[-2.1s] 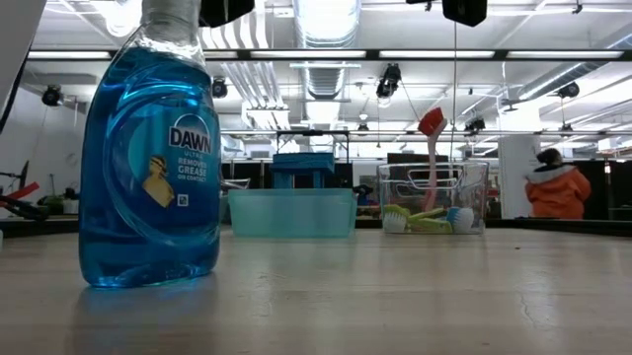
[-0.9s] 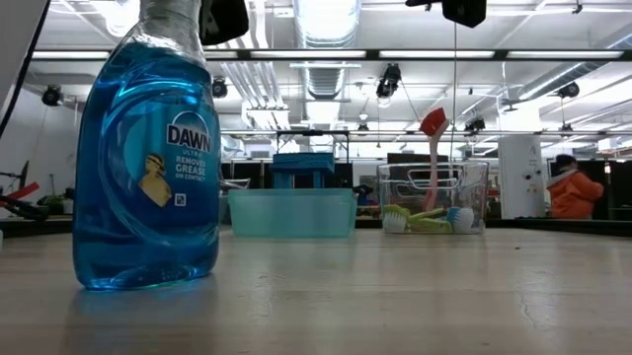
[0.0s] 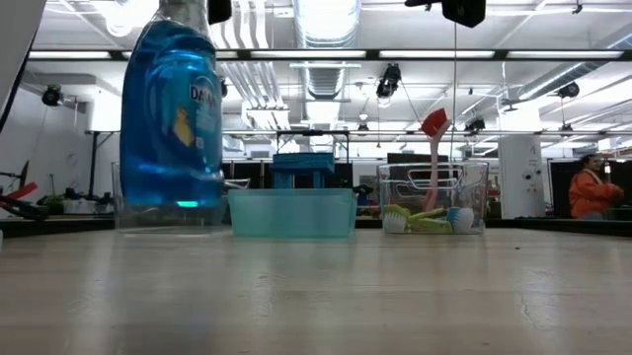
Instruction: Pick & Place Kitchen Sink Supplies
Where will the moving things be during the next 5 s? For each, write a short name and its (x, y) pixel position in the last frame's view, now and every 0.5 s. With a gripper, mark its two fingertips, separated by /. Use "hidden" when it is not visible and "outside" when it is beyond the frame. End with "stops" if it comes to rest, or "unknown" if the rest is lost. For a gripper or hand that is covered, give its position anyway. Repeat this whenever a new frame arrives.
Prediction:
blue Dawn dish soap bottle: (174, 91) (199, 83) (215, 89) (199, 145) (200, 178) (204, 178) (193, 177) (182, 178) stops
robot's left gripper: (192, 11)/outside (196, 10)/outside (209, 52)/(216, 43) (198, 114)/(205, 110) (207, 143)/(213, 140) (208, 143)/(214, 141) (198, 141)/(204, 139) (187, 141)/(192, 138) (186, 153)/(191, 150) (185, 147)/(193, 144) (183, 146)/(190, 143)
robot's right gripper: outside/(406, 4) outside outside outside outside stops

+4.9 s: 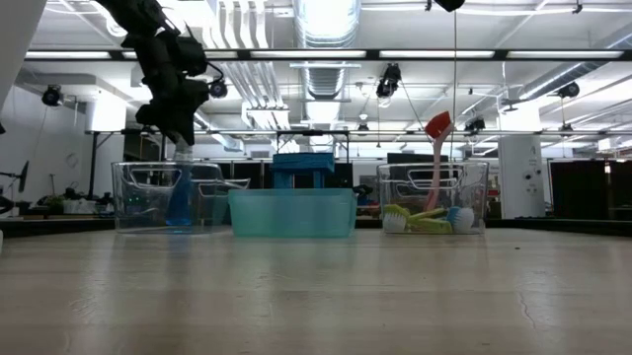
robot's left gripper: (183, 146)/(190, 142) (181, 147)/(191, 143) (163, 124)/(174, 115) (129, 81)/(137, 63) (92, 30)/outside outside outside outside outside outside outside

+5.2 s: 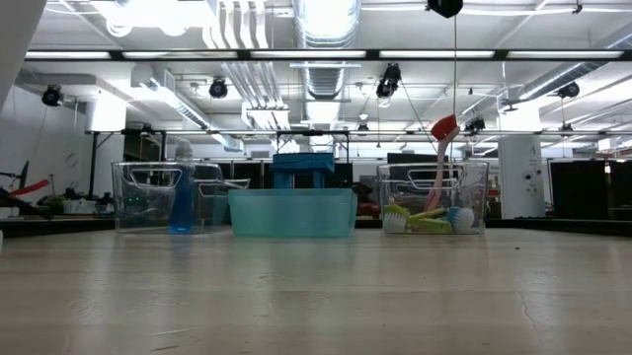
robot's left gripper: outside outside outside outside outside outside outside outside outside outside (0, 12)/outside
robot's right gripper: outside outside outside outside (394, 23)/(411, 44) (380, 72)/(381, 73) (367, 86)/(367, 86) (338, 93)/(338, 93) (335, 90)/(335, 90) (342, 32)/(342, 32) outside

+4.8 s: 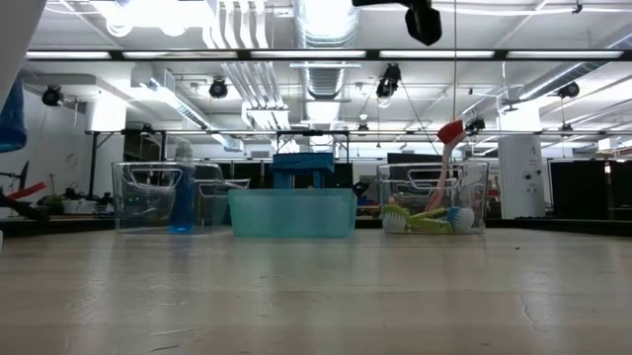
blue Dawn dish soap bottle: (2, 89) (37, 71) (62, 78) (117, 95) (172, 112) (166, 143) (159, 171) (157, 178) stops
robot's left gripper: outside (29, 14)/outside (61, 30)/(64, 17) (126, 53)/(132, 44) (171, 77)/(176, 71) (171, 105)/(176, 101) (163, 137)/(167, 134) (162, 146)/(167, 143) (159, 144)/(165, 141) (156, 124)/(169, 117) (172, 53)/(186, 38)
robot's right gripper: (352, 3)/(352, 3) outside outside outside outside outside outside outside outside outside outside

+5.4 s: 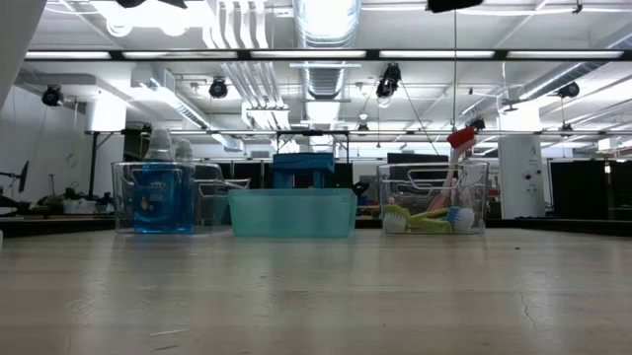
robot's left gripper: (185, 7)/outside outside outside outside outside outside outside outside outside outside outside

